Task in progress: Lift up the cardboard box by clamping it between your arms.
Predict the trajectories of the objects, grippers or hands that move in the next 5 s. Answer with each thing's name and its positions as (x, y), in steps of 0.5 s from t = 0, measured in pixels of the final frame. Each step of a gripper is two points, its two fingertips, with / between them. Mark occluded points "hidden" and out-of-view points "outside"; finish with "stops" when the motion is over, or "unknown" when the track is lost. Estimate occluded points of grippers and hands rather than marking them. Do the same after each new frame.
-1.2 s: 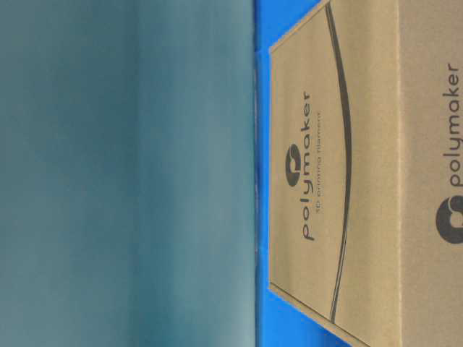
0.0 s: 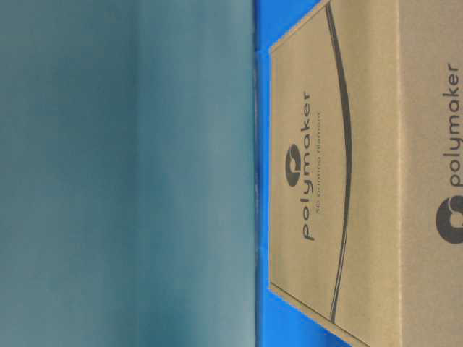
brown Polymaker cardboard box: (373, 165) (373, 165) (373, 165) (373, 165) (374, 167) (374, 167) (360, 164) (308, 158) (181, 151) (57, 146) (10, 145)
left gripper: outside outside outside (344, 340)/(373, 346) (336, 329)/(365, 344) (332, 323)/(361, 340) (318, 319)/(347, 338) (265, 315)/(287, 337) (149, 313)/(160, 335) outside outside
right gripper: outside outside outside outside (331, 13)/(356, 2) (332, 20)/(358, 2) (320, 18)/(346, 1) (269, 11)/(289, 0) outside outside outside

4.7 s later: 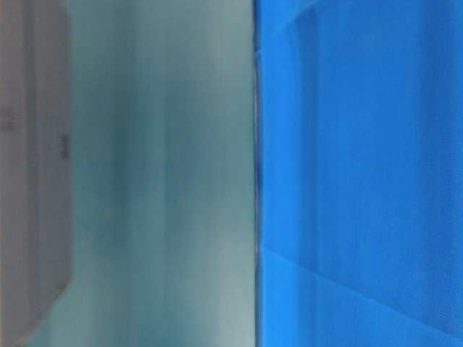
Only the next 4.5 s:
brown Polymaker cardboard box: (18, 145) (6, 145) (100, 145) (193, 146) (286, 147) (342, 150) (367, 153) (373, 153) stops
left gripper: outside outside outside outside (245, 304)/(268, 330) (299, 307)/(328, 333) (326, 308)/(358, 332) (334, 309)/(366, 333) (339, 325)/(373, 345) outside
right gripper: outside outside outside outside (248, 1)/(267, 0) (297, 5)/(319, 0) (324, 8)/(348, 0) (333, 8)/(357, 0) (334, 0)/(359, 0) outside

